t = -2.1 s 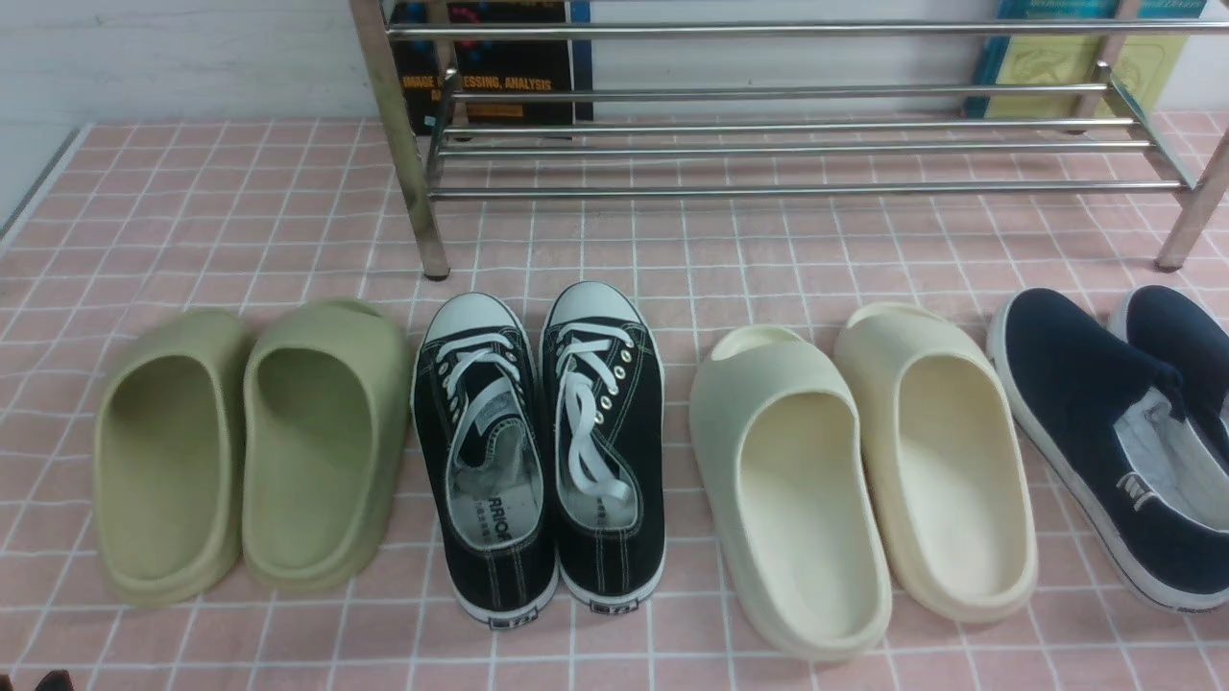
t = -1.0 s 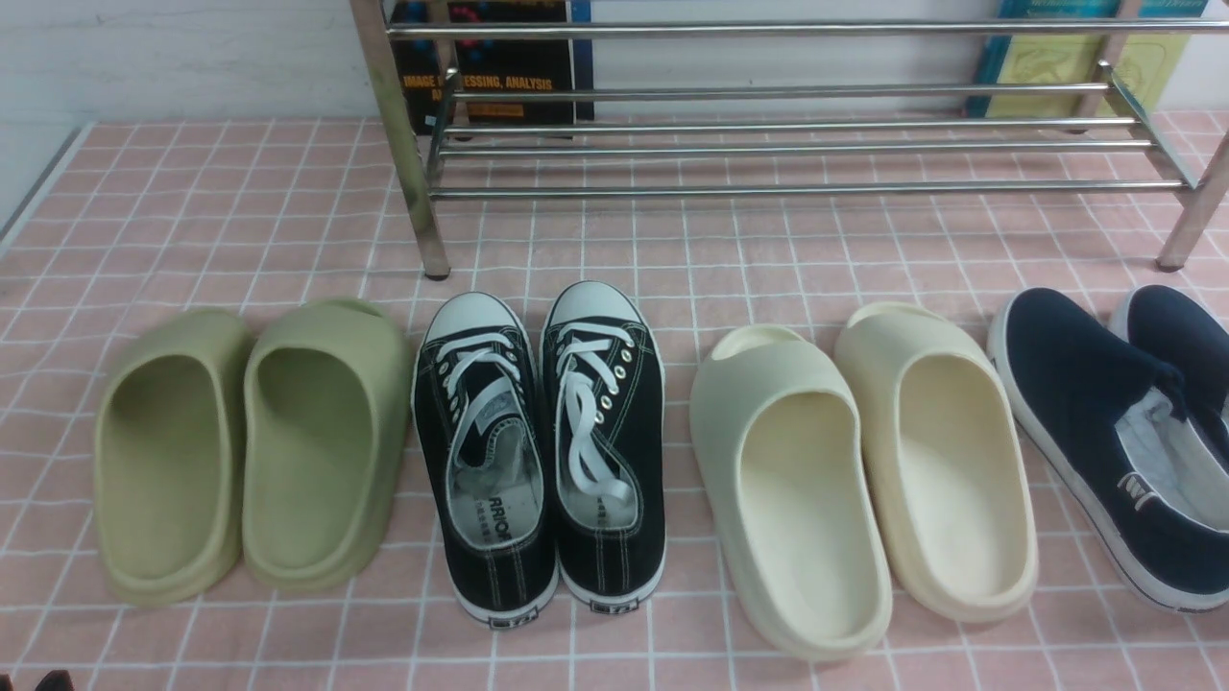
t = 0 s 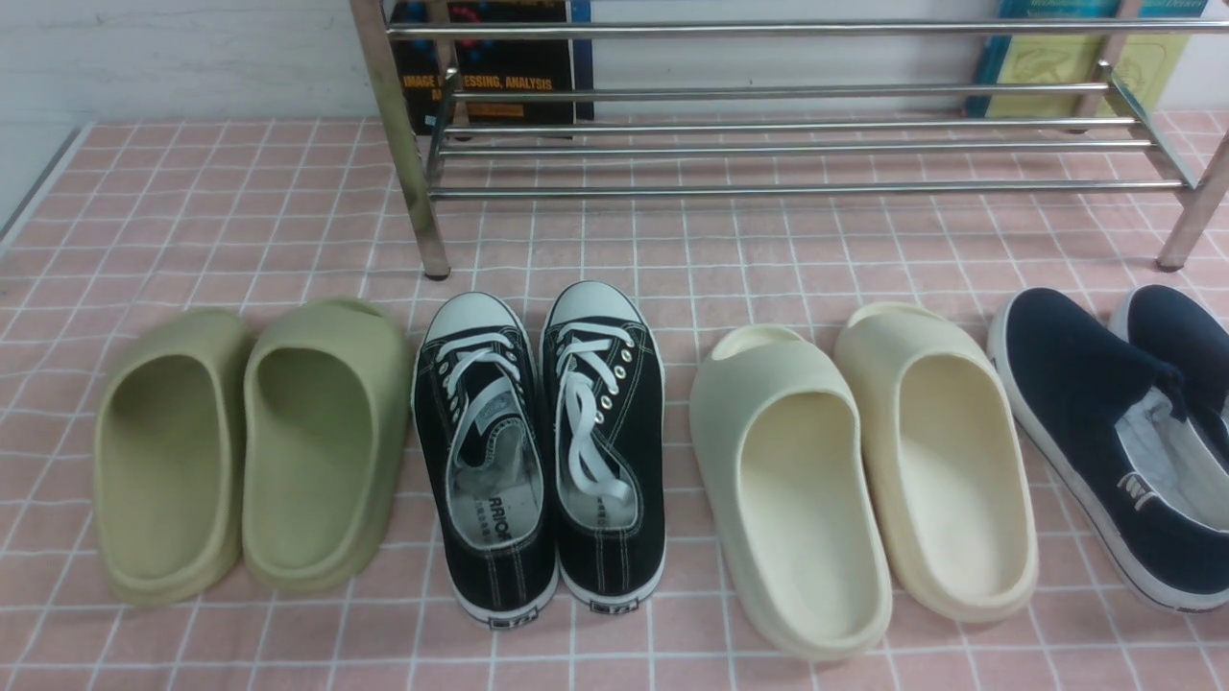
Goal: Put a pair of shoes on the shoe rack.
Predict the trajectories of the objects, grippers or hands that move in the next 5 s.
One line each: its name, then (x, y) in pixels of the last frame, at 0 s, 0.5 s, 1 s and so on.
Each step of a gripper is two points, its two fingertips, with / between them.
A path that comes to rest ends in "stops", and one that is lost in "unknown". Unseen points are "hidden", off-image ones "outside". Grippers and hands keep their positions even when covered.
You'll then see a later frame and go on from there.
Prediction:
black lace-up sneaker: (486, 459) (486, 459) (486, 459) (486, 459) (487, 459) (505, 404) (515, 279) (528, 200) (537, 163) (524, 146) (524, 146)
robot's left gripper: outside (18, 599)/(4, 568) outside (70, 518)/(109, 520) (419, 515)/(521, 520) (466, 487)/(470, 487) (482, 254)/(485, 254) (514, 185)/(517, 184) (519, 133)/(523, 131) (478, 142)/(523, 126) (475, 298)/(544, 302)

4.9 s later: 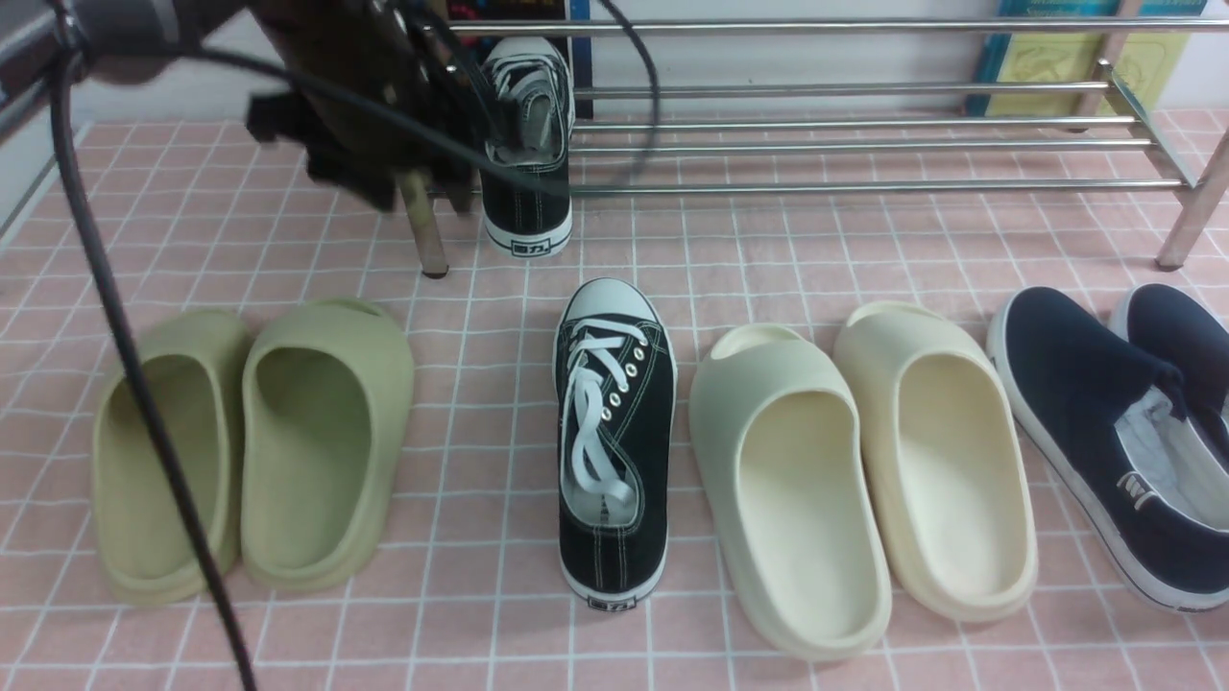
black lace-up sneaker: (614, 441) (614, 441) (609, 440) (680, 290) (611, 188) (655, 217) (657, 207) (647, 160) (647, 151) (647, 162) (649, 177)
robot's left gripper: (442, 205)/(510, 205) (547, 476)/(614, 476) (593, 478)/(595, 478) (645, 279)/(647, 279) (622, 139)/(626, 138) (674, 180)/(678, 178) (664, 150)/(668, 149) (658, 88)/(663, 86) (657, 108)/(661, 106) (649, 110)/(653, 109) (639, 142)/(651, 138)

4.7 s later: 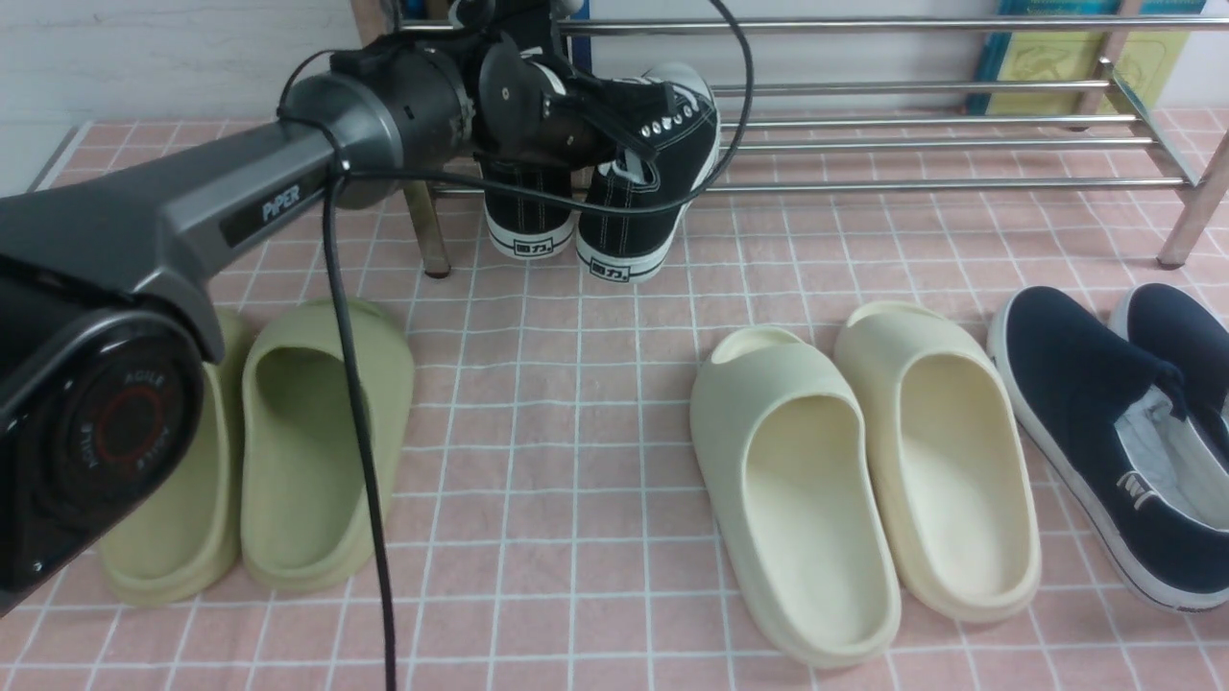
black lace-up sneaker: (647, 171) (650, 182) (651, 186) (651, 186) (651, 186) (650, 163) (649, 128) stops
robot's left gripper: (649, 134)/(653, 132) (627, 144)/(662, 133) (603, 114)/(642, 106) (591, 318)/(592, 318) (647, 356)/(647, 356) (685, 256)/(686, 256) (679, 183)/(680, 182) (669, 153)/(670, 153) outside (107, 296)/(112, 297) (20, 332)/(25, 333)

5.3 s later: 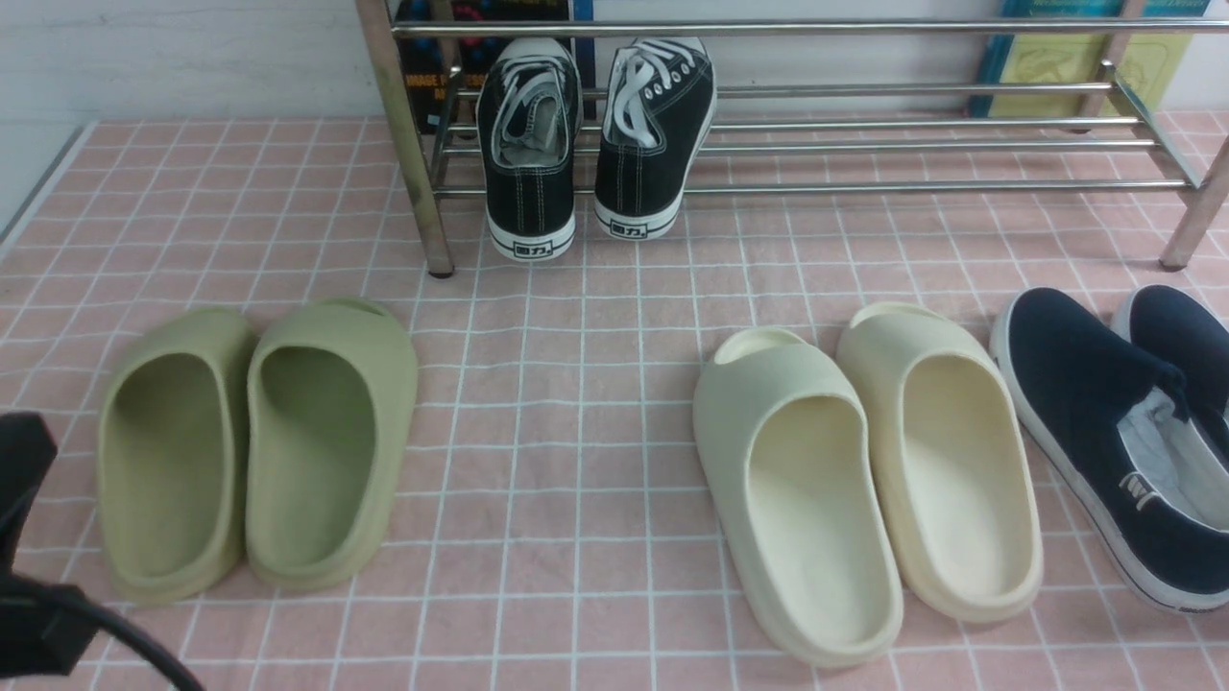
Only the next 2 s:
robot's left gripper: (33, 418)/(38, 419) outside (40, 688)/(45, 687) stops

